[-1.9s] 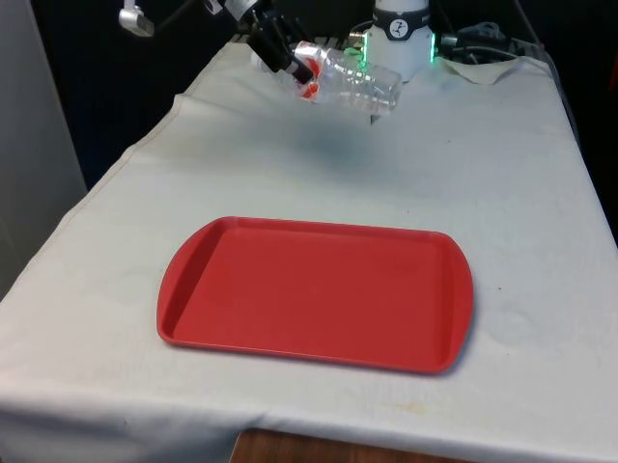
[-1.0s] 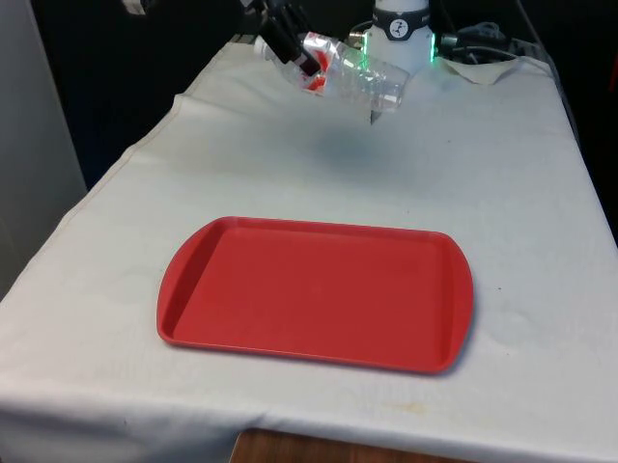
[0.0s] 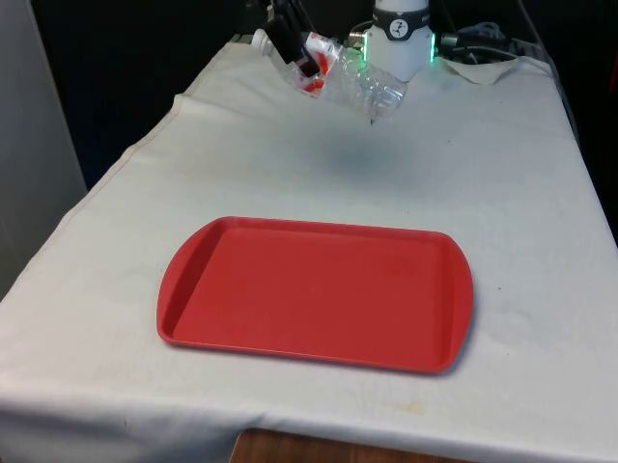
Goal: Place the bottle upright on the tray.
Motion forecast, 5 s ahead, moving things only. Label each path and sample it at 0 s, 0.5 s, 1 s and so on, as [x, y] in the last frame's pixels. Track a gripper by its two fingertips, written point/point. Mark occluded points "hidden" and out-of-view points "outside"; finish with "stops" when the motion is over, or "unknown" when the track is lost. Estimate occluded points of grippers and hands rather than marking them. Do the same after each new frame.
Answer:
clear plastic bottle: [335, 75] [333, 75] [330, 73] [325, 70] [320, 66] [316, 63] [312, 60] [309, 58] [306, 56] [301, 53] [297, 51]
black two-finger gripper: [313, 73]/[318, 59] [312, 73]/[316, 59] [310, 70]/[313, 57] [305, 66]/[308, 54] [300, 62]/[302, 49] [297, 58]/[299, 45] [295, 54]/[296, 42] [293, 51]/[292, 40] [291, 50]/[289, 39] [287, 47]/[283, 35] [284, 43]/[278, 32]

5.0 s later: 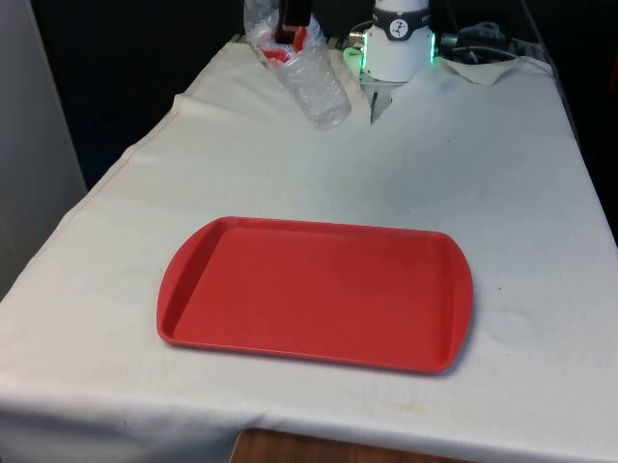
clear plastic bottle: [296, 51] [292, 53] [288, 55] [287, 59] [287, 64] [290, 70] [294, 80] [300, 96] [305, 110] [310, 124] [314, 132]
black two-finger gripper: [284, 42]/[278, 32] [280, 44]/[273, 33] [277, 45]/[269, 35] [277, 48]/[267, 38] [279, 52]/[268, 42] [282, 56]/[270, 46] [288, 64]/[275, 53] [294, 79]/[280, 69] [301, 94]/[286, 83] [307, 110]/[291, 98] [312, 118]/[294, 108]

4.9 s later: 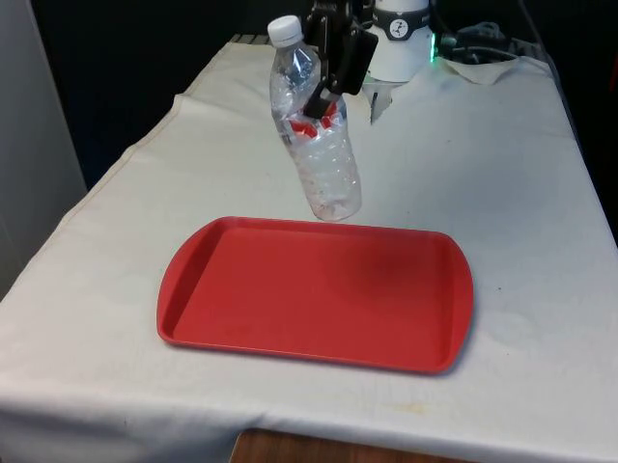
clear plastic bottle: [315, 131] [312, 135] [309, 146] [309, 159] [310, 171] [312, 182] [310, 189] [306, 194] [300, 197] stops
black two-finger gripper: [312, 117]/[295, 106] [312, 123]/[294, 112] [310, 134]/[292, 123] [312, 148]/[293, 137] [313, 159]/[294, 149] [314, 170]/[295, 159] [312, 178]/[292, 167] [308, 184]/[289, 173] [304, 188]/[284, 177] stops

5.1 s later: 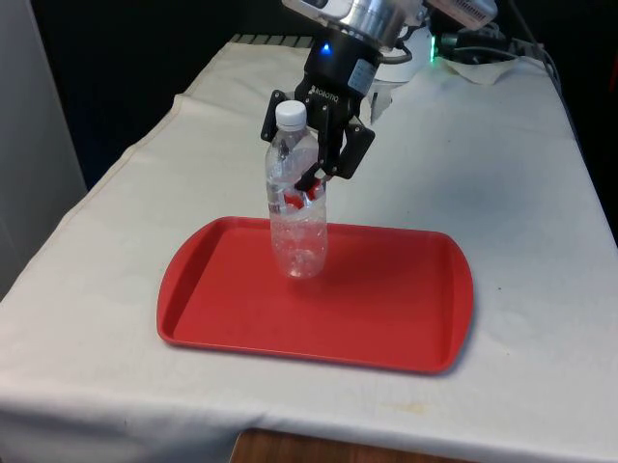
clear plastic bottle: [296, 199] [296, 201] [295, 203] [295, 208] [299, 215] [304, 221] [308, 226] [310, 229] [310, 231] [311, 235] [312, 236]
black two-finger gripper: [301, 189]/[281, 178] [301, 191]/[281, 180] [300, 194]/[279, 184] [300, 199]/[280, 188] [304, 205]/[284, 194] [309, 210]/[288, 199] [314, 216]/[293, 204] [316, 219]/[294, 207] [316, 220]/[295, 208] [316, 227]/[295, 215] [318, 227]/[296, 215]

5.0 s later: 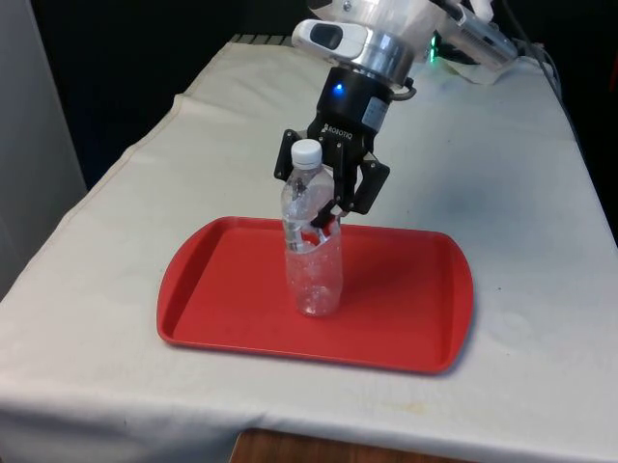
black two-finger gripper: [318, 227]/[296, 215] [319, 227]/[298, 216] [338, 230]/[289, 206] [353, 224]/[290, 195] [367, 202]/[303, 177] [377, 180]/[312, 156] [378, 157]/[314, 135] [374, 129]/[312, 110] [362, 96]/[302, 78] [347, 63]/[289, 46] [330, 31]/[274, 17]

